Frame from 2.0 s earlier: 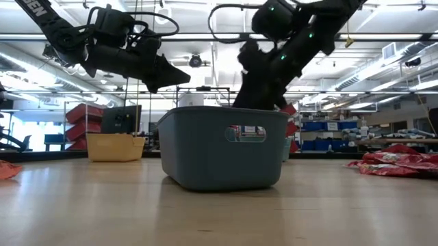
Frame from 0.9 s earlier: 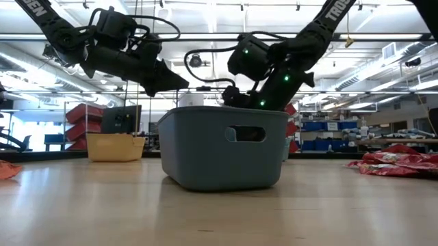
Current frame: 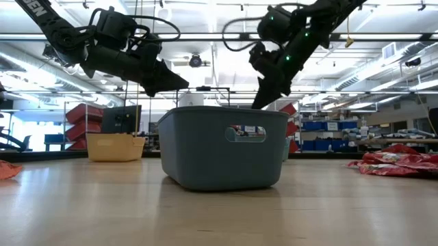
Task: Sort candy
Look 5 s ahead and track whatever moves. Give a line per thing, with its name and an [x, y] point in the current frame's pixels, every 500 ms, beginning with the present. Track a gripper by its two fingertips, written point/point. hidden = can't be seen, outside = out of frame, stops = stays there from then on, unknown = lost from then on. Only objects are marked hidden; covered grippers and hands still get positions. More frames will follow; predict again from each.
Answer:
small green basket: [264, 150] [264, 150] [264, 150] [264, 150] [267, 150] [273, 150] [277, 150] stops
robot's right gripper: [251, 109]/[252, 110] [241, 131]/[245, 132] [242, 159]/[247, 156] [241, 148]/[241, 148] [238, 147]/[245, 146] [239, 159]/[246, 158] [237, 148]/[240, 148] [266, 113]/[267, 112] [279, 142]/[277, 140] [267, 116]/[266, 116] [248, 114]/[261, 122]

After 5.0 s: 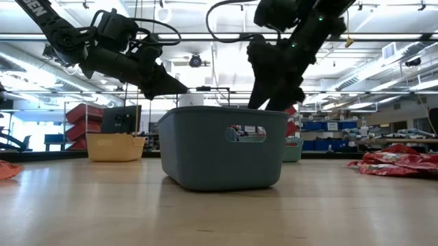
red candy packet: hidden hidden hidden [250, 131] [273, 156] [279, 163] [279, 163] [279, 163] [262, 135] [264, 133] hidden
robot's right gripper: [248, 114]/[261, 122] [237, 157]/[256, 159] [242, 166]/[255, 165] [248, 124]/[250, 124] [264, 116]/[264, 116] [271, 126]/[267, 127] [271, 164]/[267, 161] [270, 165]/[268, 163] [268, 133]/[266, 132] [268, 135]/[266, 133] [264, 130]/[263, 126]

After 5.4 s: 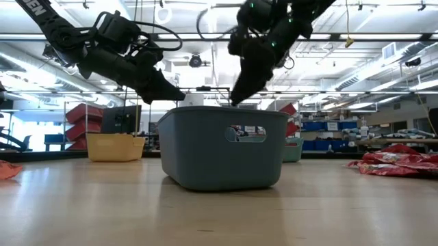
small green basket: [277, 150] [277, 150] [277, 150] [277, 150] [277, 150] [277, 150] [277, 150] [277, 150] [277, 150] [265, 150] [252, 150]
robot's left gripper: [184, 98]/[184, 97] [180, 111]/[180, 111] [183, 127]/[183, 127] [193, 139]/[184, 142] [195, 153]/[182, 160] [197, 160]/[185, 167] [197, 162]/[196, 162] [213, 141]/[213, 141] [238, 112]/[238, 112] [243, 107]/[243, 107] [238, 111]/[238, 111]
robot's right gripper: [231, 97]/[232, 103] [261, 109]/[258, 111] [279, 116]/[279, 116] [297, 89]/[296, 90] [297, 89]/[297, 90] [296, 89]/[296, 90] [295, 89]/[295, 89] [298, 96]/[298, 96] [306, 121]/[306, 121] [285, 139]/[285, 139] [279, 112]/[279, 113]

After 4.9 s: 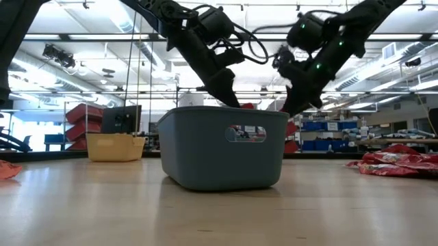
small green basket: [252, 150] [252, 150] [252, 150] [252, 150] [252, 150] [252, 150] [252, 150] [252, 150] [255, 149] [259, 149] [262, 149]
red candy packet: [245, 109] [237, 128] [244, 138] [244, 138] [244, 138] [244, 138] [244, 138] [244, 138] [248, 138] [253, 139] [257, 139]
robot's left gripper: [238, 110]/[238, 110] [237, 120]/[237, 121] [232, 113]/[233, 116] [215, 85]/[216, 85] [193, 73]/[193, 73] [193, 74]/[193, 74] [193, 74]/[193, 74] [193, 74]/[193, 73] [191, 81]/[191, 81] [189, 86]/[189, 85] [188, 88]/[188, 88]
robot's right gripper: [279, 119]/[279, 119] [278, 102]/[279, 103] [275, 98]/[277, 101] [261, 112]/[263, 116] [253, 154]/[261, 152] [247, 164]/[251, 162] [249, 133]/[249, 133] [253, 115]/[254, 115] [265, 141]/[266, 140] [289, 140]/[294, 137] [284, 129]/[289, 130]

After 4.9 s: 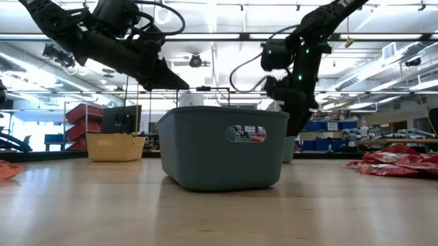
small green basket: [262, 149] [269, 149] [280, 150] stops
yellow basket: [115, 147] [115, 147] [115, 147] [115, 147] [120, 147] [134, 148] stops
orange candy bag: [5, 169] [5, 169] [5, 169] [5, 169] [5, 169] [5, 169] [5, 169] [5, 169] [8, 169] [14, 168] [19, 167]
robot's left gripper: [188, 88]/[188, 87] [183, 98]/[183, 98] [180, 103]/[180, 103] [144, 114]/[144, 114] [137, 148]/[137, 148] [153, 153]/[153, 153] [140, 122]/[140, 122] [83, 101]/[83, 101] [26, 120]/[24, 119] [15, 137]/outside outside
robot's right gripper: [288, 135]/[294, 135] [277, 131]/[279, 131] [298, 140]/[299, 140] [290, 96]/[290, 96] [286, 84]/[286, 84] [285, 84]/[285, 84] [283, 82]/[283, 82] [262, 81]/[262, 81] [253, 74]/[254, 76] stops

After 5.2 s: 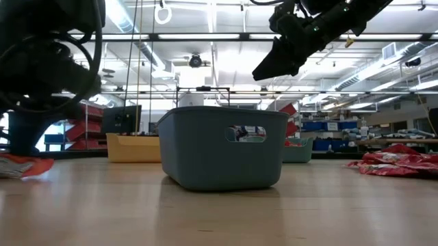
orange candy bag: [21, 166] [80, 139] [140, 111] [140, 128] [141, 138] hidden hidden hidden hidden hidden hidden
robot's left gripper: [16, 166]/outside [45, 167]/[42, 168] [134, 118]/[134, 118] [132, 133]/[132, 134] [129, 148]/[129, 149] [135, 131]/[134, 132] [107, 96]/[107, 96] [24, 114]/[24, 114] outside outside outside
robot's right gripper: [253, 74]/[255, 77] [253, 74]/[255, 77] [253, 74]/[254, 77] [253, 74]/[254, 77] [253, 74]/[254, 77] [253, 74]/[254, 77] [254, 76]/[256, 78] [240, 85]/[241, 88] [238, 90]/[240, 93] stops

